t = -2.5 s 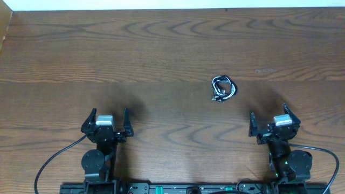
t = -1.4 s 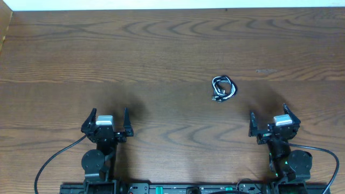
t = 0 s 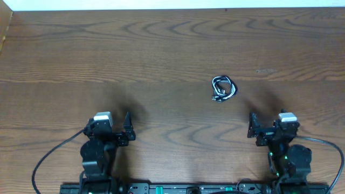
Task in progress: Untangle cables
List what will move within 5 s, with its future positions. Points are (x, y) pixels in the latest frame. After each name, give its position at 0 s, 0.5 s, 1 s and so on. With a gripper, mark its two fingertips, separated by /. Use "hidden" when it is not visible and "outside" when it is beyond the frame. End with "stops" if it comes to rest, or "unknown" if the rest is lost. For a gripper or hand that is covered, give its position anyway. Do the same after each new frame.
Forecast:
white cable: (224, 88) (224, 88) (224, 88) (219, 90) (215, 91) (210, 93) (201, 100) (193, 107) (190, 110) (191, 116) (189, 115)
black cable: (224, 89) (224, 89) (224, 89) (220, 90) (216, 91) (211, 94) (202, 100) (193, 107) (190, 110) (192, 116) (189, 116)
robot's left gripper: (102, 116)/(128, 114) (104, 116)/(131, 113) (104, 122)/(131, 116) (113, 115)/(136, 106) (122, 115)/(146, 109) (124, 113)/(149, 108) (132, 107)/(155, 103) (161, 97)/(181, 99) (173, 108)/(185, 109) (182, 112)/(183, 112) (186, 112)/(186, 112)
robot's right gripper: (251, 114)/(279, 112) (249, 115)/(277, 115) (246, 97)/(274, 98) (248, 86)/(261, 87) (230, 87)/(240, 87) (211, 96)/(211, 96) (190, 109)/(200, 107) (211, 100)/(232, 96) (212, 99)/(234, 95) (213, 103)/(235, 99) (202, 111)/(218, 109)

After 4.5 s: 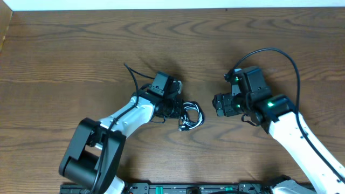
white cable: (191, 116) (189, 115) (189, 119) (189, 119) (189, 119) (188, 120) (188, 122) (190, 122) (186, 117) (182, 117) (179, 115)
black cable: (192, 116) (189, 116) (189, 119) (189, 120) (189, 120) (188, 120) (188, 122) (190, 123) (187, 116) (184, 117) (181, 116)
robot's left gripper: (182, 112)/(183, 112) (186, 112)/(186, 112) (185, 114)/(186, 114) (185, 115)/(186, 115) (185, 115)/(186, 115) (185, 115)/(186, 115) (179, 119)/(179, 119) (169, 123)/(170, 123) (163, 112)/(164, 112) (166, 109)/(183, 112) (153, 118)/(173, 119)
robot's right gripper: (213, 103)/(235, 99) (202, 111)/(218, 109) (198, 110)/(209, 108) (193, 109)/(201, 107) (192, 108)/(199, 107) (192, 111)/(195, 111) (197, 115)/(197, 115) (212, 117)/(212, 117) (222, 105)/(224, 106) (221, 102)/(230, 103) (225, 106)/(235, 107)

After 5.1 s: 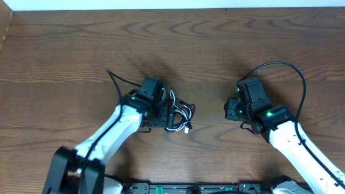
white cable: (178, 114) (178, 114) (185, 105) (193, 103) (197, 103) (201, 104) (205, 105) (202, 108) (198, 111) (197, 114) (201, 116)
black cable: (180, 115) (179, 116) (189, 103) (194, 101) (198, 103) (202, 106) (206, 109) (202, 112) (196, 115) (195, 117) (199, 120)
robot's left gripper: (153, 120)/(173, 121) (164, 121)/(165, 121) (175, 104)/(176, 104) (185, 97)/(186, 97) (196, 106)/(196, 106) (176, 111)/(190, 110) (182, 111)/(193, 113) (189, 108)/(193, 109) (190, 110)/(190, 110) (190, 115)/(190, 115) (198, 120)/(199, 120)
robot's right gripper: (226, 106)/(235, 108) (225, 107)/(236, 109) (220, 107)/(233, 108) (201, 103)/(213, 100) (204, 99)/(206, 98) (215, 101)/(215, 101) (213, 101)/(213, 101) (209, 103)/(209, 103) (204, 103)/(213, 104) (200, 102)/(208, 102) (199, 107)/(202, 109)

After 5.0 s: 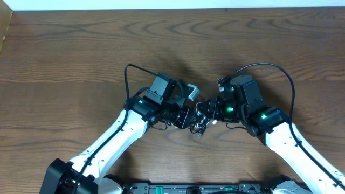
white cable: (201, 116) (202, 117) (204, 118) (205, 117) (206, 111) (205, 112) (205, 112) stops
black cable: (199, 120) (199, 121) (199, 121) (199, 121) (206, 116) stops
robot's left gripper: (198, 120)/(199, 120) (200, 121)/(200, 121) (192, 126)/(193, 126) (183, 125)/(183, 126) (197, 115)/(198, 115) (199, 117)/(199, 117) stops
robot's right gripper: (199, 107)/(202, 109) (201, 112)/(203, 113) (216, 115)/(216, 115) (262, 105)/(264, 106) (211, 115)/(219, 117) (210, 116)/(218, 117) (204, 116)/(211, 118) (203, 122)/(209, 124) (201, 118)/(207, 120) (199, 121)/(205, 122) (198, 116)/(203, 117)

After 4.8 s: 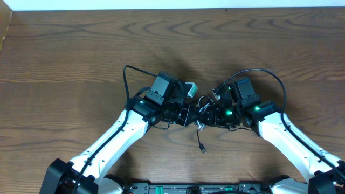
white cable: (203, 112) (202, 112) (201, 111) (212, 118) (220, 123) (215, 122) (215, 122) (215, 122) (217, 123) (222, 124) (218, 114)
black cable: (204, 117) (202, 117) (202, 117) (212, 125) (218, 130) (213, 128) (218, 131) (218, 131) (220, 132) (224, 134) (219, 125)
robot's left gripper: (199, 117)/(199, 117) (199, 117)/(199, 117) (198, 119)/(198, 119) (170, 122)/(171, 122) (152, 107)/(153, 107) (135, 95)/(157, 91) (177, 115)/(196, 118) (212, 135)/(229, 147) (218, 124)/(235, 131) (217, 125)/(218, 125) (215, 106)/(216, 106)
robot's right gripper: (198, 119)/(204, 120) (195, 115)/(201, 116) (201, 111)/(201, 111) (222, 107)/(222, 107) (267, 105)/(267, 105) (255, 109)/(258, 110) (248, 113)/(254, 116) (248, 114)/(253, 116) (248, 114)/(253, 116) (246, 114)/(252, 116) (228, 102)/(234, 103)

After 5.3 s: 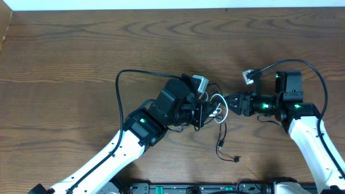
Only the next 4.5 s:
white cable: (216, 108) (211, 109) (207, 109) (209, 108) (220, 114) (230, 118) (234, 111) (232, 107) (218, 110) (215, 110)
black cable: (217, 120) (211, 119) (208, 119) (208, 119) (191, 110) (152, 100) (143, 100) (151, 99) (164, 108) (169, 111)
robot's left gripper: (215, 107)/(216, 107) (204, 108)/(205, 108) (203, 106)/(203, 107) (202, 107)/(203, 107) (163, 107)/(164, 107) (116, 95)/(117, 95) (125, 85)/(126, 85) (138, 88)/(138, 87) (163, 98)/(163, 98) (171, 104)/(172, 104)
robot's right gripper: (220, 100)/(226, 99) (227, 107)/(235, 108) (213, 111)/(220, 108) (218, 107)/(218, 107) (272, 106)/(272, 106) (311, 120)/(311, 120) (320, 102)/(320, 102) (327, 63)/(342, 78) (244, 95)/(258, 101) (214, 104)/(227, 104)

